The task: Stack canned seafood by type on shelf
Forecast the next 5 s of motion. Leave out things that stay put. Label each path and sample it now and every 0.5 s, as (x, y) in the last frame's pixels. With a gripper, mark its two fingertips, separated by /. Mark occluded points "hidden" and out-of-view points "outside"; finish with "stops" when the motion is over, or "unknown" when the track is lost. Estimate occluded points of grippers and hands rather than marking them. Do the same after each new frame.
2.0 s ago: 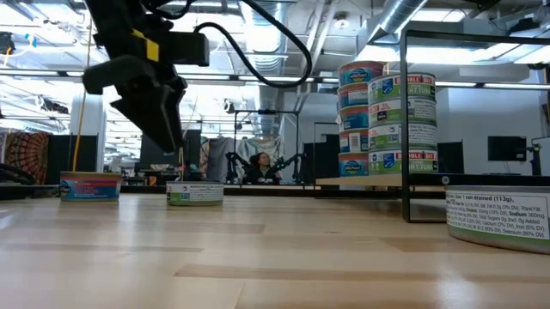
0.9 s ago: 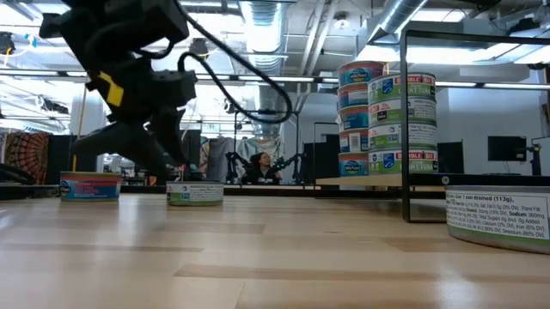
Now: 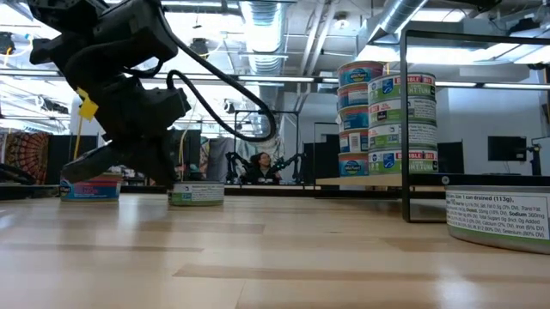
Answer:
green tuna can: (196, 193) (189, 187) (182, 178) (181, 175) (181, 175) (182, 175) (183, 175) (169, 176) (149, 175) (156, 162) (230, 92)
robot's left gripper: (173, 188)/(171, 189) (169, 191)/(168, 191) (152, 203)/(152, 203) (187, 148)/(187, 148) (220, 143)/(204, 146) (205, 163)/(172, 163) (202, 166)/(175, 164) (204, 168)/(173, 166) (152, 175)/(122, 173) (152, 173)/(134, 173) (234, 93)/(228, 91)
robot's right gripper: outside outside outside outside outside outside/(438, 3) outside/(438, 3) outside/(438, 3) outside/(438, 4) outside/(438, 5) outside/(449, 9)

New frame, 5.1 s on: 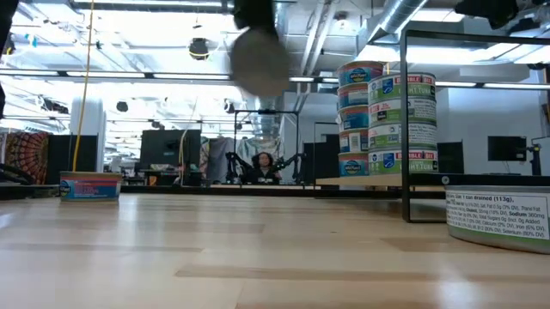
green tuna can: (260, 63) (395, 4) (433, 27) (435, 38) (409, 29) (398, 38) (396, 52) (399, 58) (401, 63) stops
robot's left gripper: (274, 53)/(275, 46) outside (425, 5)/outside (424, 17)/outside (389, 26)/(395, 5) (379, 38)/(384, 17) (376, 53)/(383, 28) (373, 70)/(388, 35) (360, 66)/(380, 33) (215, 100)/(228, 102) (129, 140)/(111, 165)
robot's right gripper: outside/(455, 10) (477, 17)/(461, 38) (476, 12)/(460, 35) (476, 11)/(460, 34) (476, 9)/(460, 33) (476, 6)/(459, 31) (476, 6)/(459, 31) (476, 6)/(459, 31) (476, 8)/(459, 32) (476, 7)/(459, 31) (475, 2)/(458, 27)

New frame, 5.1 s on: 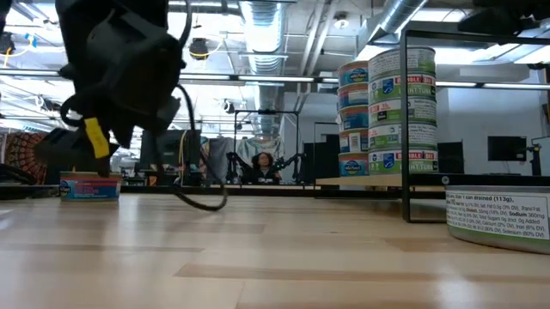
pink and blue salmon can: (90, 186) (91, 186) (91, 186) (89, 181) (83, 172) (73, 172) (62, 172) (51, 172) (34, 171) (97, 130) (214, 63)
robot's left gripper: (122, 146)/(103, 170) (92, 143)/(86, 153) (93, 164)/(81, 178) (77, 181)/(69, 190) (72, 192)/(72, 193) (112, 154)/(112, 154) (103, 145)/(94, 151) (94, 153)/(80, 158) (61, 164)/(41, 164) (42, 157)/(22, 155) (186, 119)/(190, 113)

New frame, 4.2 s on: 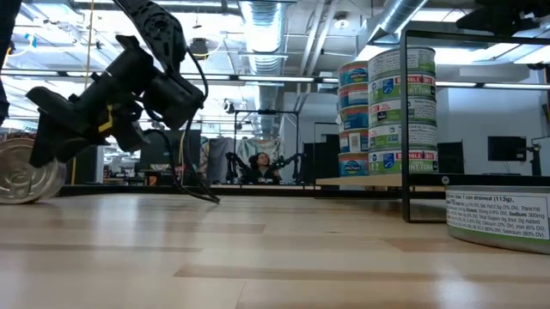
pink and blue salmon can: (27, 171) (144, 104) (260, 36) (324, 20) (352, 38) (362, 48) (361, 49) stops
robot's left gripper: (48, 160)/(28, 159) (77, 155)/(64, 155) (248, 58)/(256, 43) (331, 22)/(335, 0) (356, 35)/(364, 14) (346, 57)/(354, 38) (344, 60)/(354, 37) (338, 66)/(354, 35) (327, 47)/(345, 21) outside (452, 54)/(494, 57)

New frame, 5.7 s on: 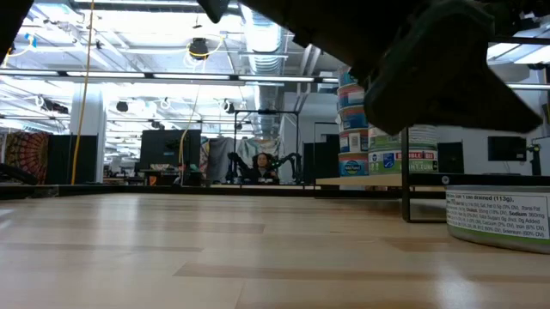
green tuna can: (514, 219) (496, 211) (408, 171) (359, 170) (365, 170) (397, 173) (429, 175) (440, 175) (424, 175) (417, 187) (440, 221)
robot's left gripper: (497, 94)/(535, 126) (472, 146)/(488, 178) (384, 185)/(370, 220) (312, 64)/(324, 42) outside (369, 124)/(442, 105) (337, 157)/(386, 159) (401, 128)/(457, 129) (450, 113)/(508, 116) (414, 103)/(464, 109) (389, 121)/(437, 129)

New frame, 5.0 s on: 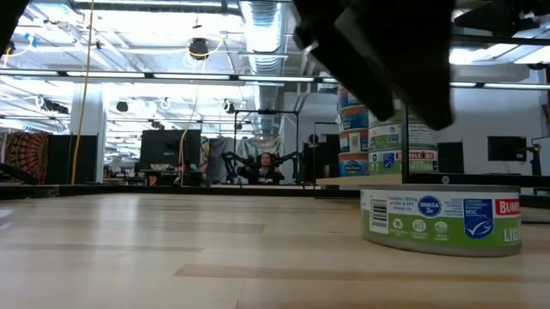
green tuna can: (440, 221) (393, 215) (346, 210) (299, 204) (287, 203) (274, 202) (274, 202) (274, 201) (272, 200) (266, 198) (261, 197)
robot's left gripper: (389, 121)/(437, 129) (343, 153)/(368, 167) (322, 180)/(340, 201) (257, 157)/(261, 182) (284, 85)/(289, 98) (264, 107)/(274, 102) (243, 165)/(259, 158) (246, 195)/(259, 194) (240, 197)/(240, 197) (238, 204)/(238, 204) (207, 215)/(207, 215)
robot's right gripper: outside/(455, 23) outside/(455, 24) outside/(455, 23) outside/(455, 23) outside/(455, 24) outside/(458, 16) outside/(457, 13) stops

